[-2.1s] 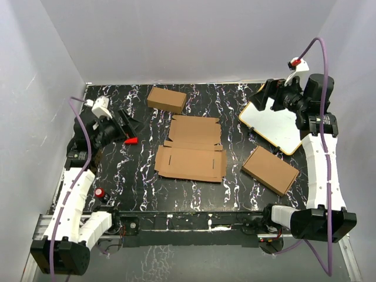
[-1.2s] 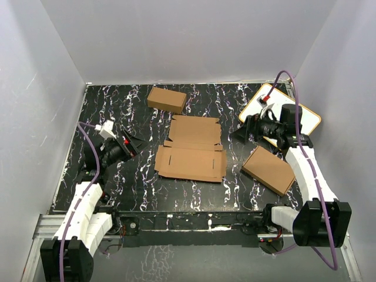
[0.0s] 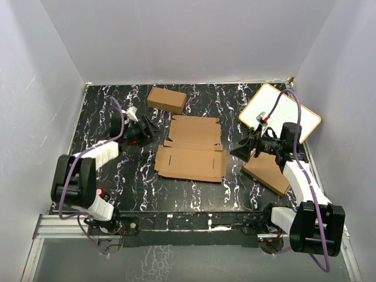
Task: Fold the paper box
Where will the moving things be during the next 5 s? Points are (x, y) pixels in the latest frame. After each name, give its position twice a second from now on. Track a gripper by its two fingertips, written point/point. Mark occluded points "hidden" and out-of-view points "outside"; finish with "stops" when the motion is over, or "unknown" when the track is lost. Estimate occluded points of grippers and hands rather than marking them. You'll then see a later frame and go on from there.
unfolded brown cardboard box: (192, 150) (192, 150) (192, 151) (192, 152) (190, 140) (190, 135) (193, 134) (194, 135) (193, 134) (194, 133) (195, 132)
robot's left gripper: (155, 139)/(163, 133) (164, 137)/(171, 132) (174, 134)/(176, 133) (175, 131)/(175, 131) (168, 127)/(168, 127) (163, 122)/(164, 122) (166, 125)/(166, 125) (168, 125)/(168, 125) (160, 117)/(170, 122) (159, 114)/(162, 118) (153, 105)/(159, 113)
robot's right gripper: (230, 151)/(238, 141) (230, 150)/(239, 141) (230, 151)/(239, 141) (230, 151)/(238, 141) (230, 151)/(237, 141) (229, 151)/(237, 141) (224, 153)/(231, 144) (224, 152)/(224, 151) (226, 152)/(226, 151) (226, 156)/(226, 155) (226, 157)/(226, 156)

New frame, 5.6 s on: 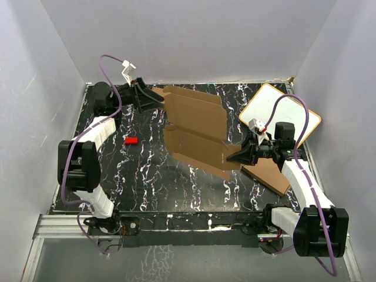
unfolded brown cardboard box: (197, 130) (196, 129) (194, 130) (193, 133) (191, 132) (186, 138) (180, 151) (181, 157) (184, 156) (186, 156) (189, 155)
robot's left gripper: (165, 99)/(164, 104) (175, 97)/(172, 103) (175, 99)/(173, 103) (176, 99)/(175, 101) (173, 100)/(172, 101) (161, 117)/(161, 118) (160, 133)/(161, 134) (162, 136)/(162, 137) (162, 136)/(163, 137) (164, 135)/(164, 136) (166, 135)/(166, 136)
robot's right gripper: (226, 157)/(226, 156) (225, 156)/(225, 155) (225, 157)/(224, 156) (224, 157)/(224, 156) (224, 155)/(225, 153) (224, 160)/(226, 149) (224, 155)/(230, 139) (217, 144)/(219, 139) (215, 147)/(215, 144) (214, 151)/(213, 147) (213, 156)/(213, 150)

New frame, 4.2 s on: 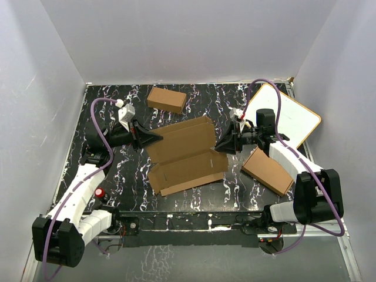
unfolded brown cardboard box: (186, 156) (187, 156) (190, 155) (193, 163) (190, 158) (184, 152) (187, 139) (189, 130) (190, 126) stops
robot's left gripper: (163, 136)/(163, 137) (164, 135)/(164, 135) (167, 136)/(168, 137) (169, 137)/(170, 138) (169, 137)/(169, 138) (163, 133)/(163, 134) (159, 122)/(159, 123) (157, 117)/(157, 117) stops
robot's right gripper: (214, 149)/(214, 145) (213, 154)/(213, 149) (214, 156)/(212, 151) (213, 155)/(213, 154) (217, 159)/(215, 149) (236, 140)/(240, 134) (239, 135)/(241, 134) (235, 137)/(236, 136) stops

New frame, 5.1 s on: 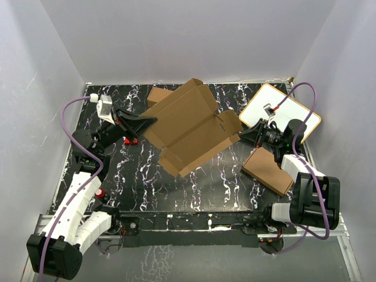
robot's left gripper: (156, 116)/(156, 116) (157, 116)/(157, 116) (157, 114)/(157, 115) (157, 112)/(157, 113) (157, 114)/(157, 114) (157, 114)/(157, 115) (157, 113)/(157, 113) (156, 112)/(157, 113) (156, 109)/(156, 110) stops

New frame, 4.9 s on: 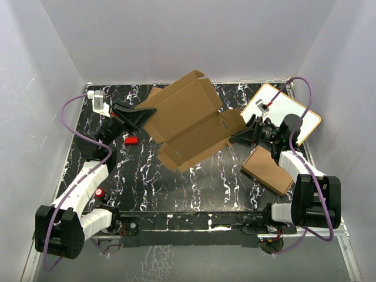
unfolded brown cardboard box: (190, 121) (190, 120) (190, 117) (189, 113) (188, 120) (186, 133) (186, 140) (188, 141) (187, 149) (189, 154) (195, 158)
robot's left gripper: (155, 107)/(155, 107) (155, 106)/(155, 107) (153, 101)/(153, 102) (149, 95)/(149, 95) (153, 99)/(153, 100) (159, 113)/(159, 114) (161, 117)/(161, 118) (161, 124)/(161, 124) (163, 133)/(164, 133) (167, 139)/(168, 140) (169, 141)/(169, 141)
robot's right gripper: (229, 138)/(230, 135) (230, 138)/(230, 135) (229, 136)/(229, 134) (229, 133)/(229, 132) (229, 134)/(230, 129) (230, 144)/(235, 129) (223, 149)/(224, 141) (224, 139)/(225, 139) (220, 145)/(221, 144) (221, 149)/(221, 149) (220, 149)/(224, 143)

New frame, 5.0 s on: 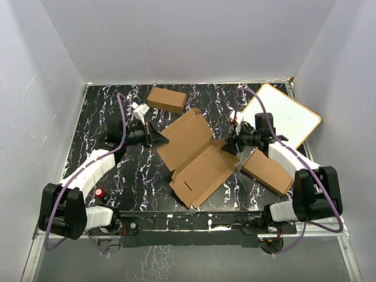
unfolded brown cardboard box: (196, 158) (194, 121) (203, 111) (204, 108) (203, 104) (202, 104) (203, 106) (204, 106) (206, 105) (205, 107) (203, 111)
robot's left gripper: (168, 140)/(169, 140) (161, 113)/(161, 113) (177, 113)/(178, 114) (184, 113)/(184, 113) (186, 112)/(186, 112) (187, 113)/(188, 113) (187, 114)/(187, 114) (189, 116)/(190, 116) (193, 118)/(193, 118) (191, 118)/(192, 118) (189, 118)/(189, 118)
robot's right gripper: (221, 148)/(225, 141) (222, 130)/(227, 122) (205, 120)/(210, 121) (204, 116)/(210, 118) (204, 115)/(210, 118) (206, 116)/(207, 116) (210, 116)/(210, 117) (220, 110)/(220, 112) (219, 104)/(221, 107) (219, 100)/(221, 103) (220, 101)/(220, 101)

